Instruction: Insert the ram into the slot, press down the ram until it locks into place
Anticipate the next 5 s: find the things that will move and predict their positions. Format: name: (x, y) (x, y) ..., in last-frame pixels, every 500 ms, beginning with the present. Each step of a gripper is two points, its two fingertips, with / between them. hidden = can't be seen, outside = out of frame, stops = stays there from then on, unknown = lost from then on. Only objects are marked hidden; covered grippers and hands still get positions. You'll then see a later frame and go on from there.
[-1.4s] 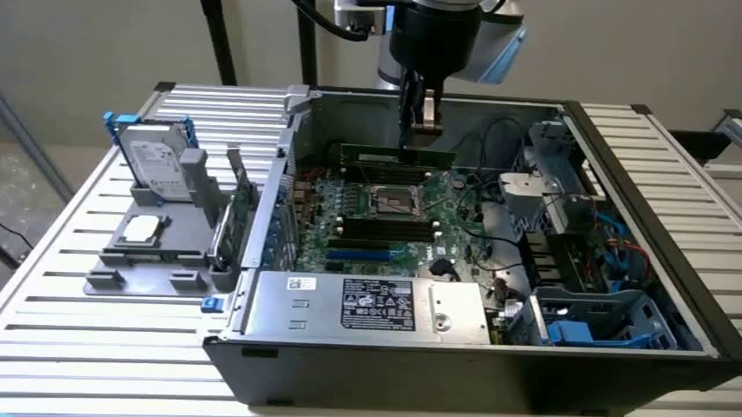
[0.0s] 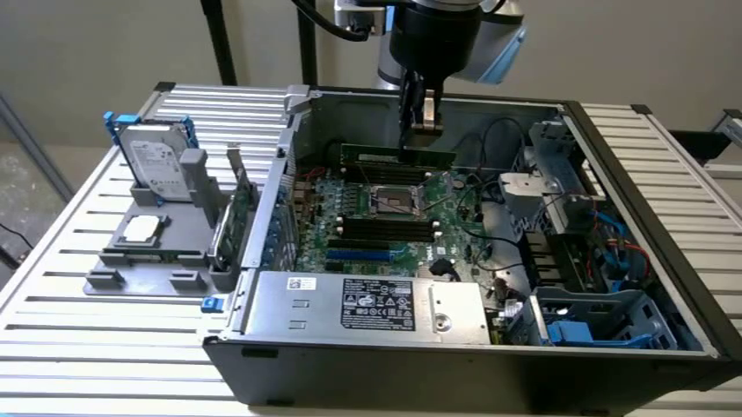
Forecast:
green RAM stick: (398, 156) (398, 157) (398, 157) (399, 158) (398, 163) (398, 167) (397, 169) (397, 170) (397, 175) (397, 180) (396, 185)
gripper: (407, 153)/(407, 155) (406, 153)/(407, 155) (406, 153)/(407, 155) (407, 155)/(407, 157) (407, 160)/(407, 162) (407, 165)/(407, 167) (406, 166)/(406, 168) (405, 167)/(405, 168) (405, 171)/(406, 173) (404, 177)/(405, 179) (403, 182)/(403, 184)

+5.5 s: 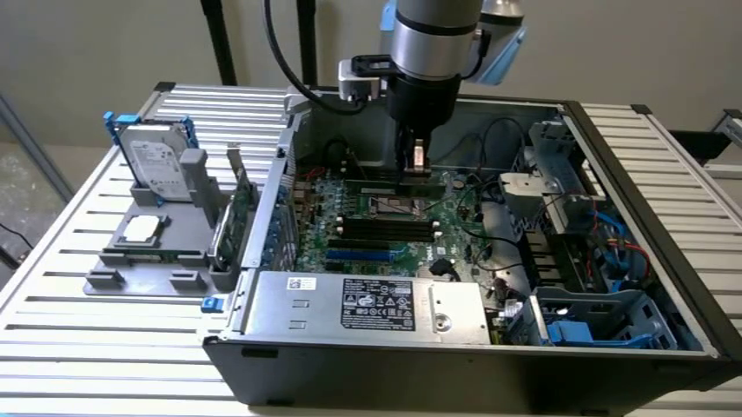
green RAM stick: (395, 190) (395, 194) (394, 199) (393, 204) (392, 209) (392, 212) (391, 213) stops
gripper: (402, 187)/(403, 189) (402, 192)/(402, 193) (401, 196)/(401, 198) (401, 201)/(401, 203) (400, 205)/(400, 207) (398, 208)/(398, 210) (397, 210)/(398, 212) stops

